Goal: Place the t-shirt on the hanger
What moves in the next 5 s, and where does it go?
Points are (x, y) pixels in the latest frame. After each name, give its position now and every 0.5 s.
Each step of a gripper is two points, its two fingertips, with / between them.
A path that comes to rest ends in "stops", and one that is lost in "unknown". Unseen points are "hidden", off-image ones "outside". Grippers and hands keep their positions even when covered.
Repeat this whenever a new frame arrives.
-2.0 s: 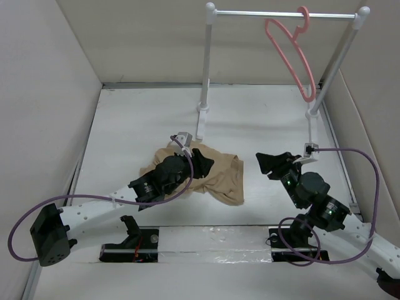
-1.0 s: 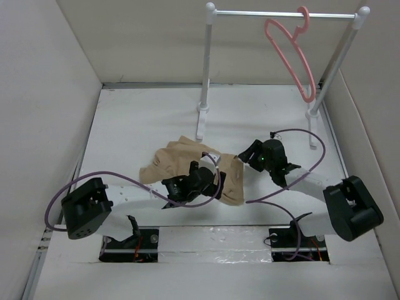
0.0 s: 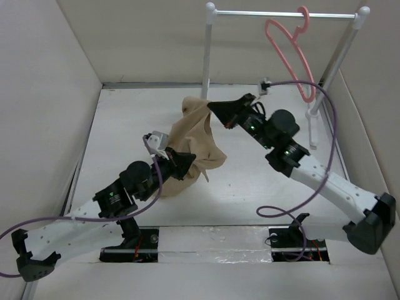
tan t-shirt: (190, 150) (199, 161) (208, 172) (208, 173) (208, 173) (208, 173) (207, 173) (205, 174) (201, 177) (199, 179) (201, 180)
robot's left gripper: (196, 155)/(196, 155) (215, 198)/(223, 203) (226, 162)/(228, 163) (233, 149)/(237, 150) (235, 144)/(236, 145) (233, 145)/(233, 145) (232, 140)/(232, 140) (226, 134)/(226, 134) (229, 134)/(229, 134) (226, 138)/(226, 138) (227, 141)/(227, 141)
robot's right gripper: (209, 102)/(209, 102) (228, 130)/(234, 132) (252, 150)/(252, 150) (261, 162)/(261, 162) (258, 165)/(258, 165) (253, 167)/(257, 170) (254, 169)/(260, 174) (247, 181)/(253, 186) (234, 193)/(234, 193) (224, 209)/(234, 212) (256, 164)/(256, 164)

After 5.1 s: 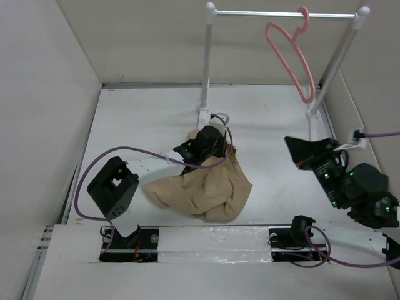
tan t-shirt: (202, 181) (202, 181) (202, 181) (202, 181) (202, 181) (202, 181) (201, 179) (197, 172) (195, 172) (193, 170) (189, 163)
pink plastic hanger: (291, 56) (291, 55) (291, 56) (290, 55) (301, 53) (307, 60) (259, 135) (254, 159) (245, 159) (234, 158) (214, 148)
robot's left gripper: (227, 144)/(227, 144) (227, 150)/(227, 150) (228, 152)/(228, 152) (227, 152)/(227, 152) (227, 152)/(227, 152) (227, 152)/(227, 152) (222, 140)/(222, 140) (213, 125)/(213, 125) (213, 127)/(213, 127) (218, 127)/(218, 127) (225, 134)/(225, 134)
robot's right gripper: (284, 135)/(286, 135) (277, 79)/(291, 82) (309, 58)/(322, 63) (295, 68)/(306, 72) (299, 65)/(301, 66) (304, 76)/(305, 77) (269, 151)/(270, 151) (266, 172)/(267, 172) (261, 173)/(262, 173) (250, 172)/(251, 172) (226, 160)/(227, 160)

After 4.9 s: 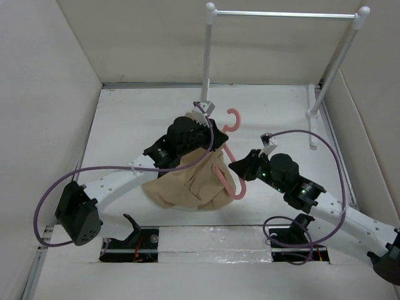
tan t-shirt: (190, 166) (184, 149) (183, 142) (187, 144) (189, 147) (188, 148) (188, 147) (187, 145) stops
pink plastic hanger: (217, 151) (193, 128) (193, 127) (205, 129) (210, 133) (208, 136) (204, 135) (201, 132) (195, 132) stops
robot's left gripper: (226, 136)/(226, 136) (214, 133)/(214, 133) (208, 136)/(208, 136) (192, 132)/(201, 134) (195, 123)/(208, 123) (197, 114)/(212, 112) (202, 112)/(211, 109) (201, 114)/(204, 112) (195, 117)/(197, 117) stops
robot's right gripper: (229, 163)/(230, 163) (212, 143)/(213, 143) (214, 142)/(215, 141) (226, 148)/(227, 148) (228, 152)/(229, 152) (225, 155)/(225, 155) (220, 155)/(221, 154) (212, 155)/(213, 155) (212, 159)/(221, 155) (215, 174)/(224, 171) (211, 174)/(211, 174)

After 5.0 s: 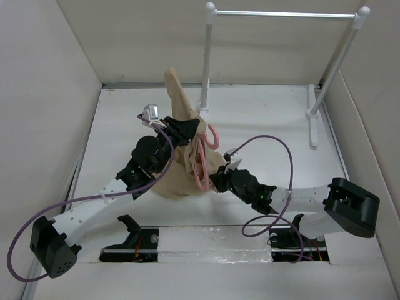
tan t-shirt: (186, 145) (182, 137) (188, 141) (190, 151) (190, 161) (190, 171) (189, 171) (189, 170) stops
pink plastic hanger: (194, 132) (191, 115) (196, 121) (199, 133) (201, 145) (203, 157) stops
robot's left gripper: (194, 120)/(196, 119) (192, 101)/(193, 100) (196, 107)/(197, 106) (202, 117)/(203, 116) (205, 140)/(206, 139) (205, 145)/(206, 145) (205, 145)/(206, 145) (199, 140)/(202, 138) (192, 130)/(195, 129) (194, 120)/(194, 120) (169, 112)/(178, 107)
robot's right gripper: (211, 174)/(212, 174) (208, 181)/(208, 181) (217, 182)/(217, 182) (211, 162)/(211, 162) (213, 183)/(217, 181) (208, 180)/(210, 179) (202, 183)/(205, 182) (204, 180)/(205, 180) (205, 180)/(205, 180) (206, 181)/(207, 181) (208, 182)/(208, 181)

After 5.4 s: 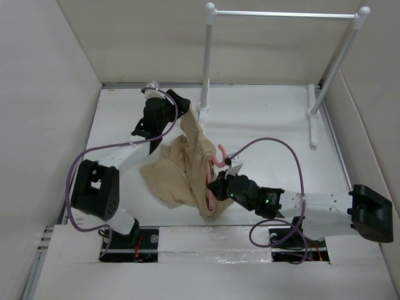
tan t-shirt: (186, 168) (185, 167) (184, 165) (190, 166) (199, 167) (218, 156) (244, 140) (278, 118) (289, 111) (295, 105) (297, 100)
pink plastic hanger: (203, 158) (203, 158) (203, 158) (211, 154) (222, 148) (243, 128) (282, 104) (319, 74) (328, 66) (333, 61) (333, 60)
robot's left gripper: (177, 107)/(187, 101) (185, 101)/(186, 100) (178, 85)/(178, 85) (162, 82)/(162, 82) (156, 75)/(156, 75) (170, 95)/(170, 95) (173, 116)/(178, 114) (186, 144)/(186, 144) (187, 144)/(192, 145) stops
robot's right gripper: (209, 183)/(209, 183) (209, 183)/(210, 183) (210, 184)/(210, 184) (220, 171)/(221, 171) (234, 163)/(235, 163) (263, 137)/(263, 137) (292, 112)/(293, 112) (324, 73)/(324, 73) (331, 61)/(331, 62) (338, 56)/(338, 56) (329, 62)/(339, 67)

